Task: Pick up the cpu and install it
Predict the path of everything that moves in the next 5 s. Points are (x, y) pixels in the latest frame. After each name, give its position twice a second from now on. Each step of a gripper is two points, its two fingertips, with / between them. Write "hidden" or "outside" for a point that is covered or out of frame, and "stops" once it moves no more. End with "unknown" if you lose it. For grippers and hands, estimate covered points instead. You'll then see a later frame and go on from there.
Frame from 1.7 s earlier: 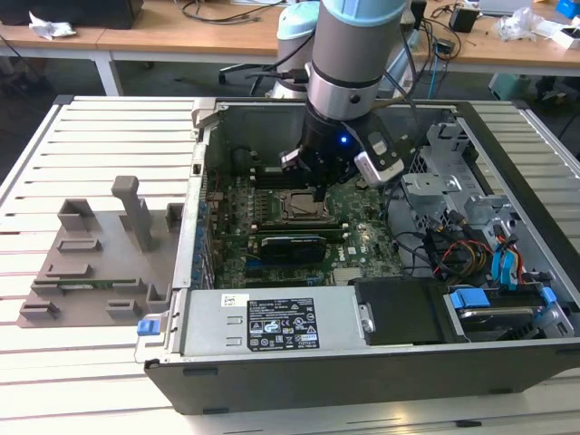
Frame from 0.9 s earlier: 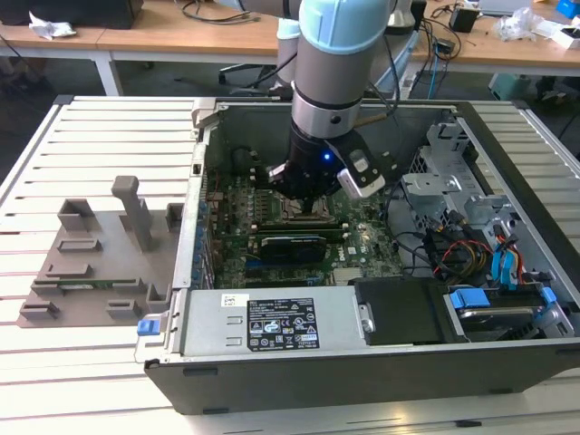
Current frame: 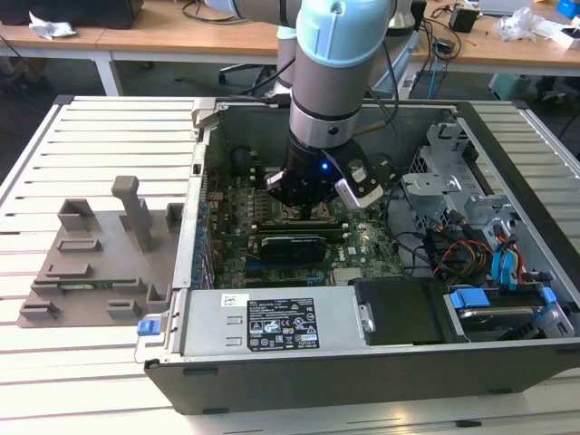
gripper: (304, 216)/(303, 216) (298, 220)/(297, 220) (290, 221)/(289, 221) (284, 223)/(284, 224) (278, 225)/(278, 225) (277, 223)/(276, 223) (276, 222)/(276, 222) (276, 221)/(276, 221) stops

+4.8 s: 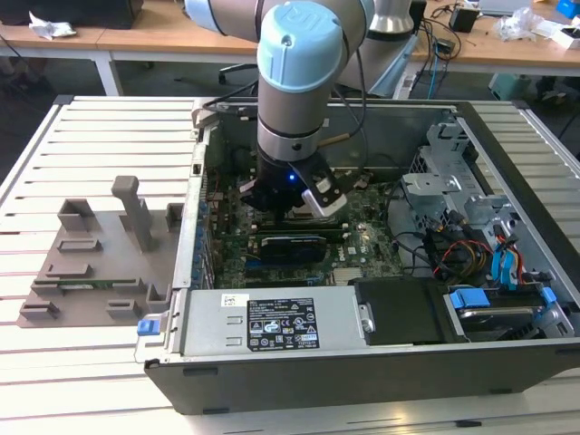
gripper: (279, 219)/(278, 219) (279, 218)/(279, 218) (283, 218)/(282, 218) (287, 218)/(287, 218) (291, 217)/(291, 217) (296, 213)/(295, 213) (296, 210)/(296, 210) (300, 205)/(300, 205) (309, 205)/(309, 205) (313, 202)/(313, 202) (314, 195)/(314, 195)

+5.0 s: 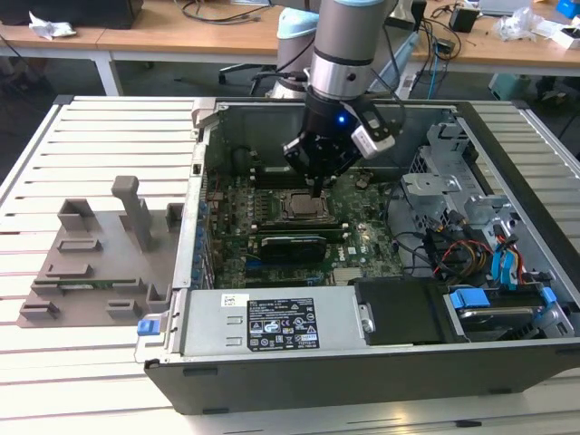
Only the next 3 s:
gripper: (314, 195)/(314, 195) (316, 188)/(315, 188) (317, 181)/(316, 181) (319, 169)/(318, 169) (320, 161)/(320, 161) (321, 153)/(321, 153) (323, 143)/(322, 143)

